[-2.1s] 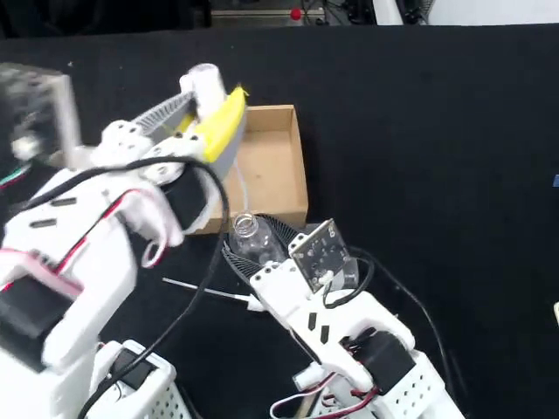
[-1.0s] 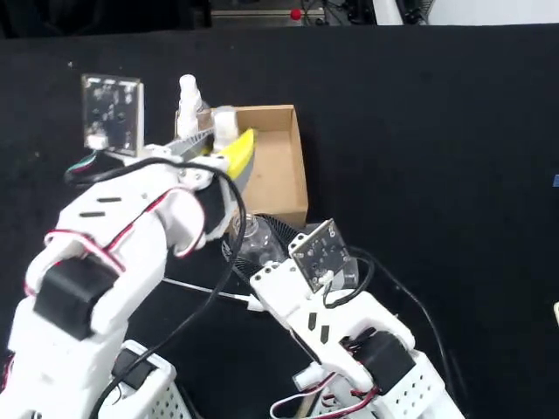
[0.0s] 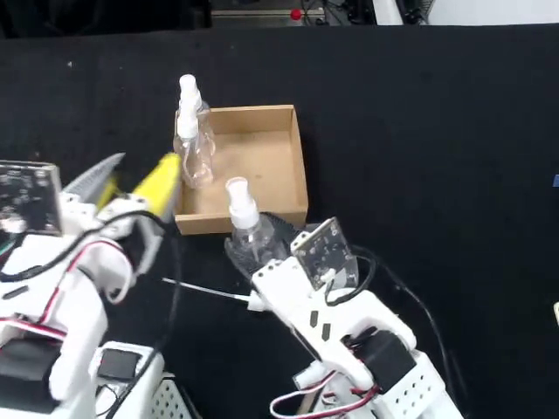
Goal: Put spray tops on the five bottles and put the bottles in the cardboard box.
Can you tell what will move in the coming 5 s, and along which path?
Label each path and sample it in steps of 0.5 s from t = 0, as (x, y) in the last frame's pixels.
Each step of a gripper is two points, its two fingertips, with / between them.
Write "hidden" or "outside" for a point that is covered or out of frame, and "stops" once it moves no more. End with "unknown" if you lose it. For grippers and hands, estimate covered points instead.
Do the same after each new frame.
clear plastic bottle: (259, 247) (263, 215) (227, 185) (203, 173) (195, 172) (195, 175) (196, 181) (196, 188) stops
white spray top: (245, 209) (267, 179) (227, 145) (201, 131) (193, 132) (193, 135) (192, 141) (189, 153) (189, 153) (190, 155) (191, 158)
clear bottle with spray top: (192, 147) (192, 147) (192, 147) (192, 147) (192, 147) (192, 147) (192, 147) (184, 138) (183, 138) (184, 139) (188, 140)
left gripper: (124, 155)/(175, 155) (63, 205)/(106, 203) (75, 221)/(114, 218) (81, 227)/(118, 223) (87, 226)/(124, 222) (90, 225)/(127, 221) (90, 225)/(127, 221) (90, 225)/(127, 221) (90, 225)/(127, 221) (92, 227)/(128, 224) (94, 230)/(131, 230)
right gripper: (225, 240)/(261, 213) (231, 200)/(279, 179) (193, 171)/(236, 150) (171, 157)/(211, 138) (165, 155)/(204, 137) (166, 159)/(204, 142) (167, 165)/(203, 148) (168, 174)/(201, 155) (168, 174)/(201, 155) (169, 176)/(202, 156) (169, 180)/(202, 158)

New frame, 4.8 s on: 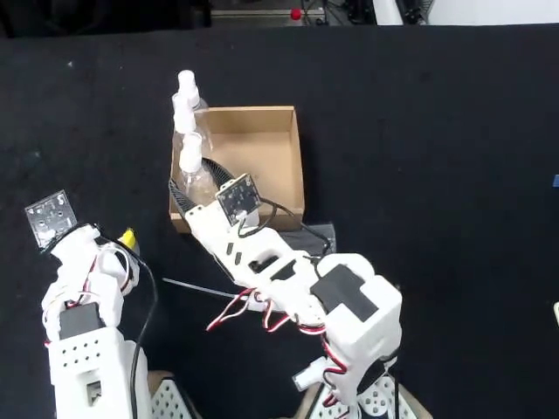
right gripper: (170, 179)/(203, 158) (167, 181)/(201, 157) (164, 183)/(199, 156) (159, 175)/(206, 145) (155, 161)/(212, 127) (191, 173)/(244, 138) (252, 204)/(297, 169) (301, 243)/(331, 207) (300, 300)/(298, 256) (301, 296)/(296, 254) (302, 291)/(297, 256)

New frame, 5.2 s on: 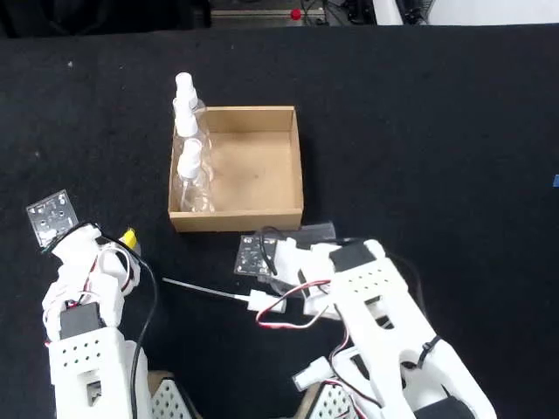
clear plastic bottle: (309, 272) (312, 271) (314, 269) (418, 247) (467, 284) (468, 292) (468, 292) hidden (458, 272) (435, 253) (411, 234)
left gripper: (94, 230)/(131, 230) (94, 230)/(131, 230) (94, 230)/(131, 230) (94, 230)/(131, 230) (94, 230)/(131, 230) (94, 230)/(131, 230) (94, 230)/(131, 230) (94, 230)/(131, 230) (97, 232)/(133, 233) (108, 245)/(143, 252) (120, 258)/(154, 270)
right gripper: (302, 288)/(298, 258) (305, 288)/(300, 256) (307, 288)/(303, 254) (400, 257)/(423, 233) (451, 279)/(482, 276) (451, 283)/(484, 281) (450, 283)/(489, 285) (446, 285)/(486, 282) (441, 277)/(476, 274) (417, 257)/(453, 256) (393, 237)/(430, 238)

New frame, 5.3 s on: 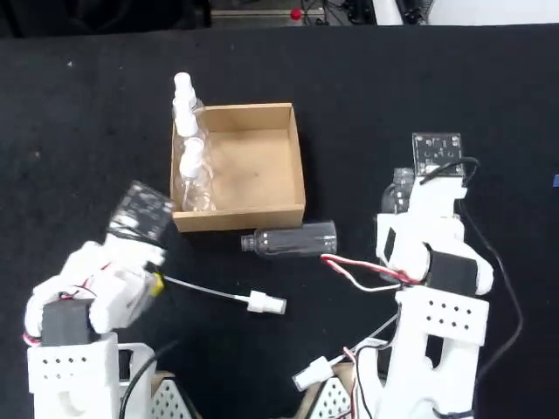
clear plastic bottle: (397, 223) (385, 222) (384, 222) (383, 222) (383, 222) (424, 230) (438, 237) stops
left gripper: (127, 266)/(160, 281) (181, 295)/(201, 323) (196, 303)/(212, 333) (210, 307)/(222, 338) (225, 306)/(232, 338) (242, 292)/(245, 325) (251, 290)/(253, 322) (259, 291)/(259, 324) (259, 294)/(259, 321) (254, 297)/(255, 316) (243, 294)/(248, 313)
right gripper: (378, 225)/(416, 227) (365, 222)/(404, 223) (363, 221)/(402, 222) (362, 220)/(401, 222) (362, 220)/(401, 222) (404, 226)/(442, 237) (422, 230)/(457, 246) stops

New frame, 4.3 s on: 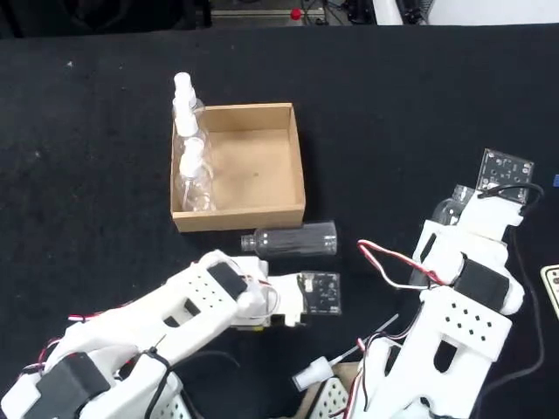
clear plastic bottle: (438, 237) (438, 237) (438, 237) (428, 233) (418, 233) (414, 232) (414, 232) (414, 232) (375, 220) (335, 207) (313, 199)
white spray top: hidden hidden hidden (135, 260) (51, 275) (58, 286) hidden (33, 266) hidden hidden hidden
left gripper: (259, 297)/(259, 314) (245, 299)/(247, 318) (239, 288)/(248, 306) (158, 237)/(176, 247) (58, 246)/(77, 251) (68, 269)/(89, 285) (70, 270)/(93, 285) (40, 244)/(59, 255) (25, 214)/(41, 222) (9, 184)/(24, 190) (0, 156)/(8, 160)
right gripper: (422, 230)/(457, 246) (422, 230)/(457, 246) (422, 230)/(457, 246) (409, 227)/(446, 240) (400, 227)/(438, 238) (395, 226)/(433, 237) (395, 226)/(433, 237) (395, 226)/(433, 237) (353, 217)/(392, 218) (311, 207)/(351, 199) (287, 201)/(327, 187)

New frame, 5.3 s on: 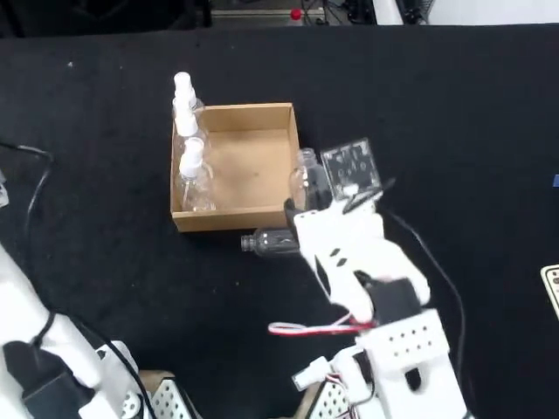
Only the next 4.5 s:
clear plastic bottle: (314, 198) (302, 212) (283, 229) (277, 233) (278, 233) (278, 233) (278, 233) (278, 233) (288, 224) (328, 189)
white spray top: hidden (48, 157) (148, 97) (240, 70) (265, 76) (273, 120) (270, 158) (265, 186) (279, 177) (337, 140)
left gripper: (0, 141)/(0, 144) (22, 111)/(59, 111) (131, 69)/(176, 67) (228, 42)/(270, 42) (255, 50)/(295, 52) (264, 97)/(302, 103) (242, 119)/(286, 126) (216, 137)/(266, 144) (165, 165)/(216, 170) (13, 175)/(66, 161)
right gripper: (287, 200)/(328, 187) (275, 212)/(320, 194) (252, 227)/(295, 203) (243, 233)/(286, 207) (243, 232)/(285, 206) (243, 231)/(286, 206) (243, 230)/(286, 206) (243, 230)/(286, 206) (253, 217)/(299, 196) (296, 167)/(353, 158)

